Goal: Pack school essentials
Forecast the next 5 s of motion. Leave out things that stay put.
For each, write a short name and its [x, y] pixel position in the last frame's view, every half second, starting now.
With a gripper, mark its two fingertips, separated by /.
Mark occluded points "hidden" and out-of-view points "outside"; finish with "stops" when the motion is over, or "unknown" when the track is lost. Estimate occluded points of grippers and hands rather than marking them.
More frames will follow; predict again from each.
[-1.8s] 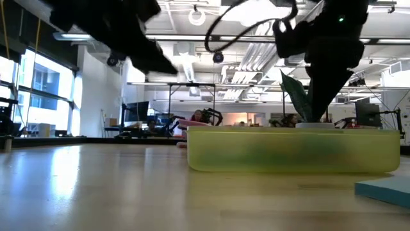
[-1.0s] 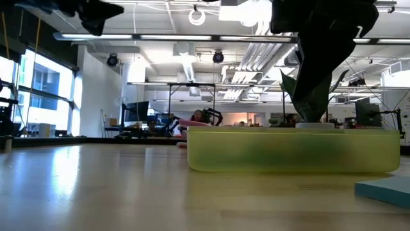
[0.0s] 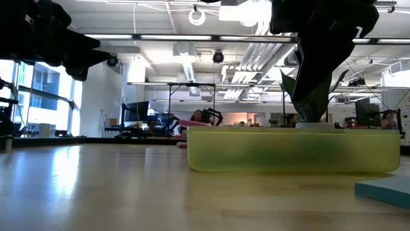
blue sticky note pad: [397, 191] [397, 191] [397, 191] [397, 191] [397, 191] [397, 191] [397, 191] [397, 191] [397, 191] [399, 191] [405, 195]
robot's left gripper: [110, 56]/[101, 47] [111, 65]/[107, 58] stops
robot's right gripper: [295, 102]/[294, 103] [298, 99]/[297, 101] [273, 69]/[273, 72] [274, 70]/[274, 73] [317, 68]/[304, 78] [385, 42]/[336, 74] outside/[375, 90] outside/[382, 137] outside/[402, 172] outside/[409, 188] outside

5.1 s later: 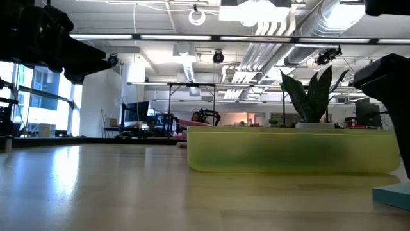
blue sticky note pad: [407, 196] [408, 197] [406, 195] [396, 185] [385, 174] [364, 155] [327, 114] [302, 87] [295, 94] [289, 102] [288, 126]
robot's right gripper: outside outside outside outside/[406, 208] outside/[397, 208] outside/[340, 180] [355, 115]/[300, 96] [303, 83]/[283, 67] [300, 101]/[287, 103] [289, 112]/[278, 118] [292, 113]/[277, 118]

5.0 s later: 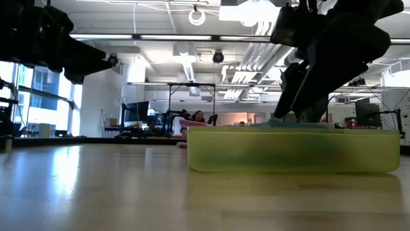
robot's left gripper: [111, 65]/[107, 58] [111, 65]/[107, 58] [111, 65]/[106, 58] [111, 65]/[107, 58] [111, 65]/[107, 58] [111, 53]/[105, 41] [119, 57]/[112, 42] [143, 63]/[138, 50] [157, 102]/[155, 95] [173, 132]/[177, 129] [167, 141]/[173, 140]
robot's right gripper: [292, 113]/[277, 118] [279, 91]/[273, 100] [269, 60]/[275, 70] [290, 72]/[298, 82] [310, 111]/[317, 119] [292, 108]/[308, 118] [285, 112]/[305, 125] [281, 109]/[301, 125] [282, 109]/[302, 126] [285, 111]/[306, 129] [294, 107]/[313, 129]

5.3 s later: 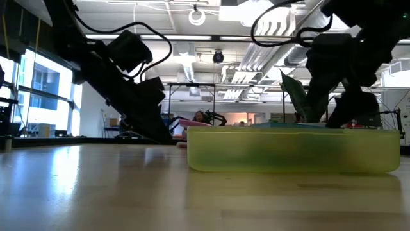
blue sticky note pad: [288, 128] [288, 128] [288, 128] [288, 128] [290, 129] [292, 129] [306, 128] [329, 125] [349, 122] [358, 121] [360, 120]
translucent yellow-green pencil case: [293, 150] [293, 150] [293, 150] [293, 150] [291, 148] [286, 147] [291, 149] [303, 152] [314, 153] [317, 147] [311, 139]
robot's left gripper: [166, 139]/[172, 139] [167, 139]/[171, 137] [174, 132]/[174, 132] [180, 130]/[180, 130] [187, 149]/[187, 149] [192, 149]/[192, 149] [194, 146]/[194, 146] [204, 134]/[204, 134] [213, 121]/[213, 121] [213, 114]/[213, 114] [217, 80]/[217, 80]
robot's right gripper: [305, 107]/[324, 130] [325, 84]/[336, 114] [346, 101]/[354, 122] [354, 136]/[365, 152] [351, 145]/[357, 152] [347, 144]/[350, 147] [341, 142]/[343, 144] [333, 137]/[334, 139] [336, 140]/[338, 142] [333, 138]/[334, 140] [329, 135]/[330, 137]

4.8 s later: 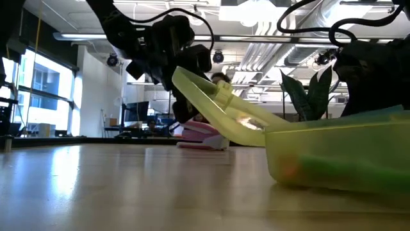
blue sticky note pad: [360, 121] [360, 119] [363, 120] [364, 119] [372, 121] [373, 127] stops
translucent yellow-green pencil case: [314, 142] [307, 133] [311, 126] [317, 125] [324, 124] [325, 129] [320, 154] stops
robot's left gripper: [217, 93]/[217, 93] [218, 64]/[218, 64] [227, 40]/[227, 39] [234, 37]/[234, 37] [241, 26]/[241, 26] [245, 29]/[243, 22] [233, 47]/[231, 36] [163, 119]/[163, 116] [149, 164]/[148, 165] [170, 155]/[170, 155] [176, 160]/[175, 160]
robot's right gripper: [331, 137]/[333, 139] [328, 130]/[329, 132] [323, 124]/[325, 126] [321, 130]/[323, 132] [317, 125]/[318, 127] [314, 122]/[315, 123] [314, 121]/[315, 122] [313, 115]/[314, 116] [327, 109]/[328, 111] outside/[408, 44] outside

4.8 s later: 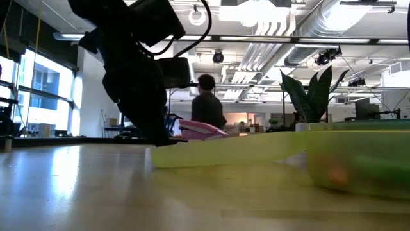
blue sticky note pad: [373, 128] [373, 128] [383, 128] [389, 116] [393, 122] [398, 130] [397, 131] [379, 131] [348, 131] [314, 132] [307, 132]
translucent yellow-green pencil case: [319, 156] [319, 156] [325, 154] [322, 135] [326, 133] [330, 128] [333, 122] [334, 124] [320, 129] [304, 130] [307, 127]
robot's left gripper: [174, 154]/[173, 154] [181, 162]/[181, 161] [193, 155]/[193, 153] [200, 139]/[200, 137] [204, 118]/[204, 116] [222, 91]/[221, 87] [240, 55]/[240, 49] [248, 50]/[247, 44] [252, 55]/[252, 49] [253, 60]/[253, 56] [254, 86]/[254, 82]
robot's right gripper: outside outside outside outside outside outside outside outside outside [358, 134]/[359, 135] [347, 130]/[348, 131]

